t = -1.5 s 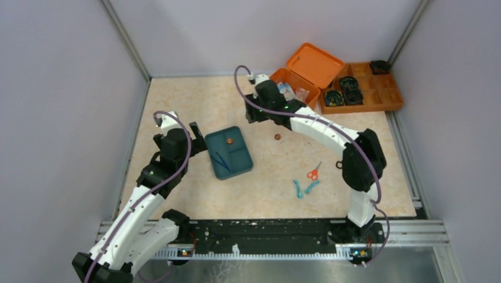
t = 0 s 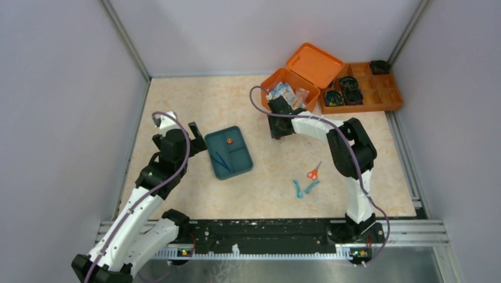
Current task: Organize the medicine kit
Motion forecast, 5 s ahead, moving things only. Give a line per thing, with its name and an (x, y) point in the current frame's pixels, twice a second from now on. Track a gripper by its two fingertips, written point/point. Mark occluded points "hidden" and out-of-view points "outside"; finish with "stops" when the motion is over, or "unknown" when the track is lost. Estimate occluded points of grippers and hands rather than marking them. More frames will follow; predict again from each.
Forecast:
small round orange tin: (277, 137) (262, 138) (247, 140) (234, 141) stops
right gripper: (273, 138)/(281, 137) (258, 139)/(266, 138) (244, 139)/(250, 139) (232, 139)/(239, 139) (236, 139)/(244, 138) (253, 141)/(262, 141) (291, 145)/(303, 148) (329, 149)/(344, 154) (342, 150)/(354, 155) (345, 151)/(350, 152) (341, 146)/(350, 150)

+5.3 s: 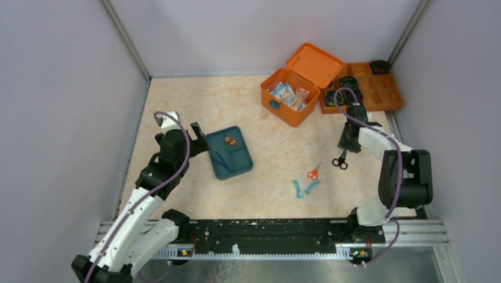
black-handled scissors: (343, 156) (343, 156) (341, 155) (339, 153) (336, 152) (333, 152) (333, 152) (333, 152) (333, 152) (318, 148) (285, 146)
right gripper: (339, 147)/(352, 152) (341, 149)/(350, 152) (340, 147)/(347, 150) (338, 145)/(344, 147) (337, 142)/(341, 144) (336, 140)/(342, 142) (335, 141)/(341, 143) (333, 144)/(338, 146) (333, 144)/(337, 145) (316, 139)/(321, 140) (282, 136)/(287, 136)

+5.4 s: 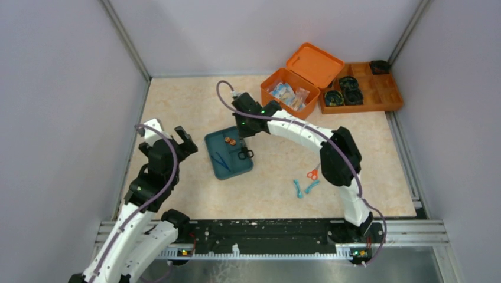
black-handled scissors: (244, 147) (227, 152) (223, 156) stops
left gripper: (141, 145)/(178, 127) (129, 153)/(167, 131) (126, 155)/(164, 132) (127, 155)/(165, 133) (128, 155)/(165, 133) (131, 151)/(169, 131) (146, 141)/(184, 125) (155, 137)/(193, 124) (162, 135)/(200, 124) stops
right gripper: (240, 137)/(245, 137) (222, 142)/(227, 142) (217, 146)/(222, 146) (216, 148)/(222, 148) (219, 148)/(229, 149) (246, 152)/(258, 152) (296, 165)/(311, 165) (305, 167)/(319, 168) (311, 167)/(323, 170) (314, 167)/(319, 169) (307, 160)/(312, 161)

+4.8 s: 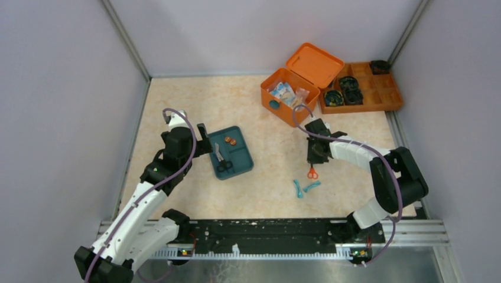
small orange-handled scissors: (312, 170) (306, 166) (305, 165) (305, 165) (305, 165) (300, 163) (281, 153) (244, 150) (219, 150) (214, 157) (214, 157)
left gripper: (162, 134)/(200, 124) (162, 134)/(200, 124) (162, 134)/(200, 124) (162, 134)/(200, 124) (162, 134)/(200, 124) (162, 134)/(200, 124) (162, 134)/(200, 124) (156, 137)/(194, 124) (142, 143)/(180, 126) (144, 142)/(182, 126) (148, 141)/(186, 125)
right gripper: (309, 163)/(315, 163) (302, 156)/(307, 156) (298, 150)/(307, 150) (299, 159)/(308, 159) (300, 162)/(307, 161) (297, 159)/(302, 159) (278, 149)/(283, 149) (241, 145)/(246, 145) (217, 144)/(222, 144) (222, 147)/(231, 146) (249, 142)/(259, 140)

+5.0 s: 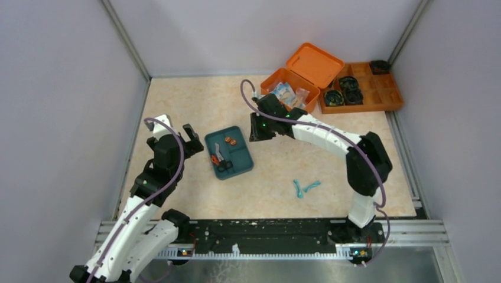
left gripper: (148, 141)/(186, 125) (146, 141)/(184, 126) (141, 143)/(179, 127) (137, 145)/(175, 127) (138, 145)/(176, 128) (138, 145)/(177, 128) (143, 144)/(181, 127) (159, 136)/(196, 124) (168, 131)/(206, 121) stops
right gripper: (250, 141)/(261, 140) (236, 154)/(245, 153) (223, 158)/(232, 157) (213, 160)/(222, 159) (216, 158)/(222, 157) (216, 157)/(223, 156) (235, 154)/(244, 154) (288, 161)/(298, 162) (294, 185)/(304, 184) (295, 188)/(302, 187) (291, 184)/(295, 183)

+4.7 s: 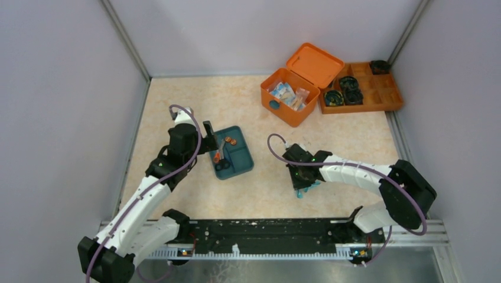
slim light blue packet: (298, 188) (288, 180) (259, 163) (242, 157) stops
slim light blue packet: (312, 186) (312, 186) (312, 186) (312, 186) (312, 186) (312, 186) (312, 186) (312, 186) (312, 186) (311, 185) (296, 175)
right gripper: (296, 189)/(301, 188) (286, 180)/(291, 180) (258, 163)/(262, 163) (239, 154)/(246, 154) (251, 160)/(260, 160) (294, 173)/(304, 177) (308, 185)/(317, 189) (308, 188)/(316, 192) (307, 189)/(314, 192) (307, 189)/(311, 191) (294, 180)/(298, 182)

